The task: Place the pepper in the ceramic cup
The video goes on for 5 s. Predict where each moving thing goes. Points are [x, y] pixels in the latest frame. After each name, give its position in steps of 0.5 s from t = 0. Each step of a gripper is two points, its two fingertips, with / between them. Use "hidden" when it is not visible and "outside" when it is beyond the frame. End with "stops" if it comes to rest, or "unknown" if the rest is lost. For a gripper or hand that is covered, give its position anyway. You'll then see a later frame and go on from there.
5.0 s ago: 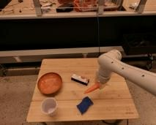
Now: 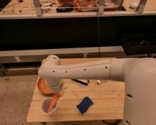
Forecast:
orange pepper: [54, 102] [54, 102] [54, 103] [54, 103] [54, 103] [56, 102] [56, 101] [54, 100] [52, 99] [50, 100] [49, 101]
robot's right gripper: [58, 96]/[57, 96] [58, 97]/[56, 97] [57, 97]/[55, 97] [57, 98]/[55, 97] [58, 98]/[54, 97] [59, 97]/[58, 96] [61, 96]/[59, 95] [61, 96]/[57, 94] [59, 94]/[55, 93] [57, 93]/[53, 92] [56, 95]/[52, 93]

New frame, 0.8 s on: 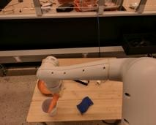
orange pepper: [54, 103] [54, 103] [54, 103] [55, 102] [56, 101] [55, 100] [53, 99] [50, 99] [49, 100] [49, 101] [49, 102]
robot's right gripper: [57, 97]/[56, 97] [57, 98]/[55, 97] [57, 98]/[55, 97] [59, 97]/[58, 97] [61, 97]/[59, 96] [61, 96]/[58, 95] [60, 95]/[56, 93] [57, 93]/[54, 92] [56, 94]/[52, 93] [57, 96]/[50, 93] [56, 97]/[50, 95]

